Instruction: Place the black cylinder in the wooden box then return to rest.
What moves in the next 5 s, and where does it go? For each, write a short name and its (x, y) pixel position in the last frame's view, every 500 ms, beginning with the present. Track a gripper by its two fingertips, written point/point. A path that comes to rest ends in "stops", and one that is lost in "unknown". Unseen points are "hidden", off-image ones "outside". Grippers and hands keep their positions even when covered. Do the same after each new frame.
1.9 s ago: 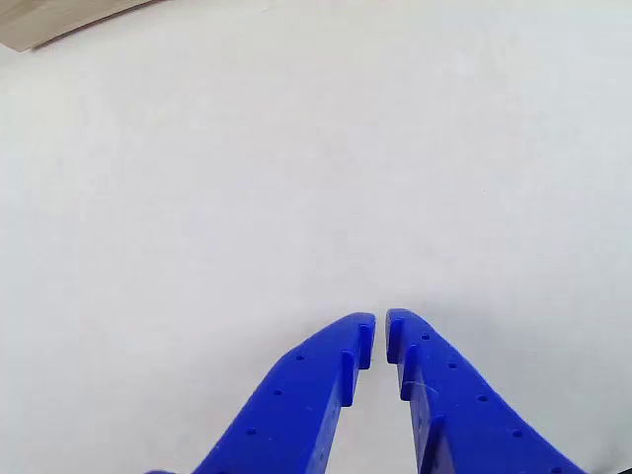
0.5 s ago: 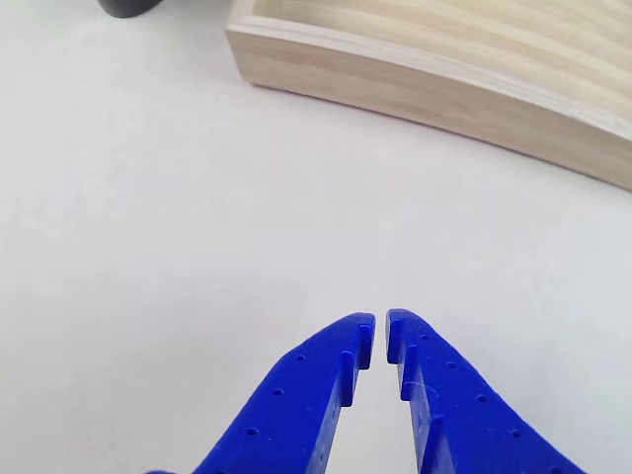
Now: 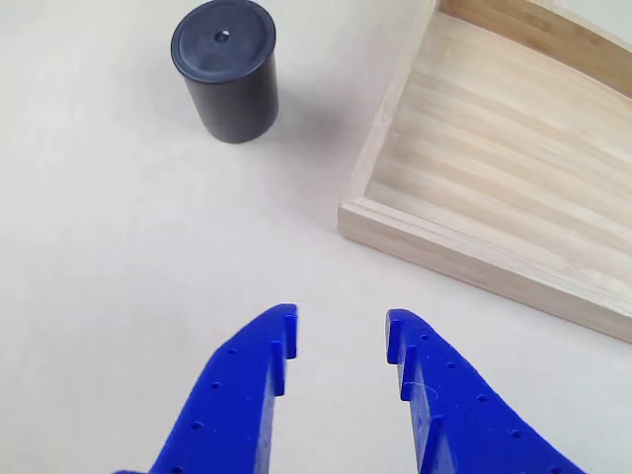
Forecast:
black cylinder: (227, 71) (241, 148) (259, 193) (271, 231) (263, 243) (259, 265) (273, 311) (281, 338) (293, 347) (300, 348) (300, 348)
blue gripper: (290, 307)/(393, 312) (178, 306)/(393, 312) (171, 307)/(393, 312) (166, 307)/(393, 312) (166, 307)/(393, 312) (166, 307)/(393, 312) (166, 307)/(393, 312) (178, 306)/(393, 312) (198, 306)/(394, 312) (207, 305)/(394, 312) (207, 305)/(395, 312)

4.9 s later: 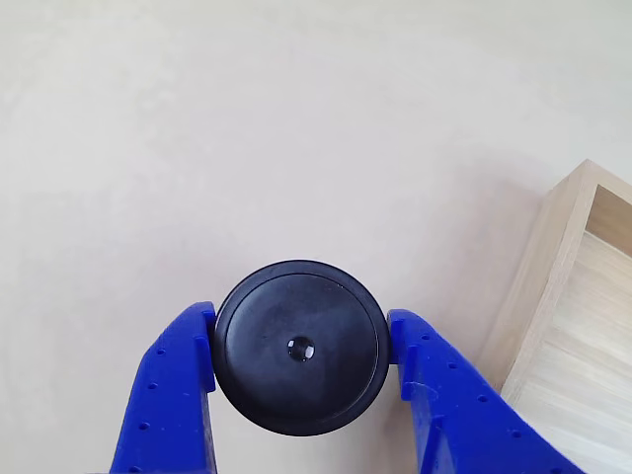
black cylinder: (300, 348) (300, 348) (300, 348) (300, 348) (300, 348) (300, 348) (300, 348) (295, 353) (263, 339) (338, 315) (330, 185)
blue gripper: (207, 305)/(395, 312) (207, 305)/(395, 312) (207, 305)/(395, 312) (207, 305)/(395, 312) (207, 305)/(395, 312) (207, 305)/(395, 312) (207, 305)/(395, 312) (173, 306)/(393, 312) (160, 307)/(393, 312) (215, 305)/(393, 312) (292, 311)/(393, 312)

